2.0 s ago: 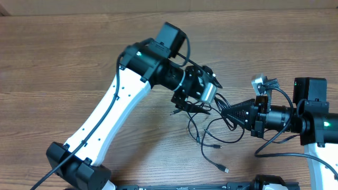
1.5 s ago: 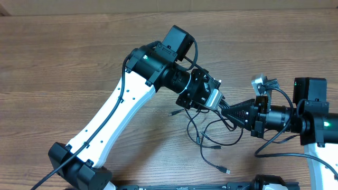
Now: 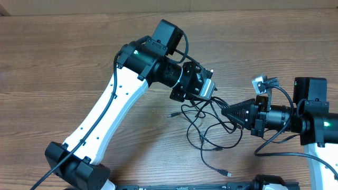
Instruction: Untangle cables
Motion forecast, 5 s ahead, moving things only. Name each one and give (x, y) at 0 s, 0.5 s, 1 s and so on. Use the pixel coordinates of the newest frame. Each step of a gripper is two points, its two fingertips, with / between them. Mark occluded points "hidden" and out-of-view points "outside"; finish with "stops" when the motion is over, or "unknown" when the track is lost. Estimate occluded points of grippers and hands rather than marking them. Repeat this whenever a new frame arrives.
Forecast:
short black cable: (214, 121) (214, 121) (213, 120) (214, 118) (215, 112) (215, 107) (217, 106) (220, 104) (221, 103) (224, 94) (228, 85)
long black cable: (209, 120) (209, 120) (209, 119) (209, 116) (208, 110) (208, 104) (208, 98) (215, 101) (217, 101) (220, 92) (224, 82)
black USB cable: (206, 137) (206, 137) (206, 137) (206, 135) (206, 132) (205, 129) (205, 128) (212, 128) (213, 128) (215, 119) (218, 109)
robot's left gripper: (216, 92)/(212, 101) (217, 94)/(214, 102) (215, 98)/(215, 98) (212, 100)/(212, 101) (206, 98)/(206, 98) (183, 73)/(183, 73) (177, 62)/(178, 63) (139, 30)/(139, 30) (179, 59)/(185, 72) (199, 71)/(215, 89) (208, 80)/(232, 84)
robot's right gripper: (223, 111)/(223, 111) (223, 111)/(223, 111) (223, 111)/(223, 111) (223, 105)/(223, 105) (224, 101)/(224, 101) (228, 85)/(228, 85) (228, 87)/(228, 87) (228, 87)/(228, 87) (230, 86)/(230, 86) (233, 80)/(233, 80) (236, 66)/(236, 66)

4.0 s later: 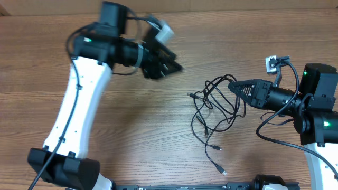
short black cable: (221, 103) (224, 94) (228, 85) (227, 86) (226, 86) (226, 87) (227, 87) (227, 87) (216, 82) (209, 84) (206, 86)
long black cable: (217, 101) (220, 92) (224, 82) (223, 82) (221, 82) (222, 82) (222, 82) (222, 82) (209, 77) (201, 73) (194, 69)
black USB cable: (213, 128) (215, 119) (218, 109) (215, 109) (213, 109) (214, 109) (215, 110) (215, 110) (201, 102) (198, 105) (198, 108)
robot's left gripper: (179, 59)/(185, 72) (199, 71)/(215, 89) (208, 80)/(232, 84) (207, 81)/(230, 77) (220, 78)/(237, 73) (229, 83)/(241, 80) (233, 84)/(236, 83) (235, 82)/(235, 82) (202, 50)/(202, 50) (179, 37)/(179, 37) (162, 31)/(162, 31)
robot's right gripper: (230, 86)/(230, 86) (233, 80)/(233, 80) (236, 66)/(236, 66) (236, 63)/(236, 63) (234, 64)/(234, 64) (234, 65)/(234, 65) (233, 66)/(233, 66) (234, 65)/(234, 65) (234, 67)/(234, 67) (234, 75)/(234, 75) (234, 80)/(234, 80)

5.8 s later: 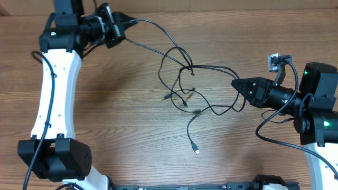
short black cable: (204, 89) (203, 91) (206, 97) (211, 102) (212, 101) (207, 108) (200, 122) (199, 125) stops
long black cable: (170, 58) (159, 61) (166, 85) (177, 115) stops
black USB cable: (200, 110) (200, 111) (198, 114) (196, 118) stops
robot's left gripper: (135, 21)/(135, 21) (120, 25)/(120, 25) (134, 46)/(131, 24) (127, 58)/(131, 28) (151, 71)/(169, 65) (157, 75)/(181, 77) (155, 76)/(180, 78) (142, 76)/(170, 75) (121, 71)/(150, 66) (114, 70)/(142, 64) (114, 71)/(142, 64)
robot's right gripper: (234, 83)/(234, 83) (234, 83)/(234, 83) (234, 82)/(234, 82) (234, 82)/(234, 82) (234, 81)/(234, 81) (235, 72)/(236, 72) (234, 75)/(238, 77) (223, 108)/(237, 107) (190, 117)/(202, 112) (172, 130)/(184, 127) (164, 134)/(169, 133)

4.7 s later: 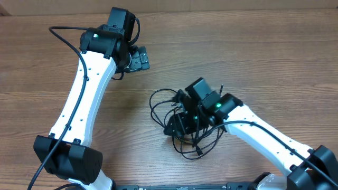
short black cable: (199, 125) (197, 124) (198, 123) (198, 95) (247, 45) (276, 66) (304, 86) (328, 110) (332, 135) (324, 137) (320, 138)
robot's right gripper: (166, 132)/(178, 129) (167, 133)/(167, 133) (174, 111)/(174, 111) (213, 51)/(213, 51) (273, 12)/(273, 12) outside outside outside outside outside outside

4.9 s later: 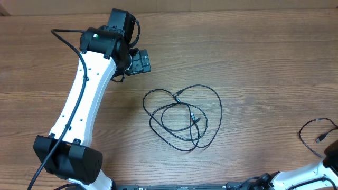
long black cable: (175, 119) (175, 119) (175, 119) (175, 119) (175, 119) (175, 119) (176, 118) (176, 116) (185, 110) (196, 99) (215, 78)
robot's right gripper: outside (304, 48)/(323, 61) (251, 64)/(273, 71) (214, 94)/(234, 94) (199, 116)/(214, 114) (196, 118)/(209, 116) (198, 123)/(202, 122) (204, 121)/(204, 121) (209, 104)/(209, 104) (220, 73)/(220, 73) (247, 32)/(247, 32)

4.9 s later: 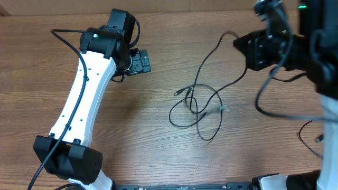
long black cable: (210, 82) (235, 59) (235, 66) (234, 73) (241, 72) (250, 68) (259, 64) (261, 62) (263, 59) (268, 59) (265, 60)
robot's left gripper: (117, 74)/(145, 68) (117, 74)/(145, 68) (117, 74)/(145, 68) (117, 74)/(145, 68) (117, 74)/(145, 68) (120, 67)/(147, 60) (174, 70)/(196, 68) (196, 69)/(216, 71) (169, 66)/(195, 66) (163, 67)/(189, 69) (200, 61)/(212, 80)
robot's right gripper: (239, 40)/(239, 40) (275, 11)/(275, 11) (266, 31)/(266, 31) (265, 36)/(265, 36) outside outside outside outside outside outside outside

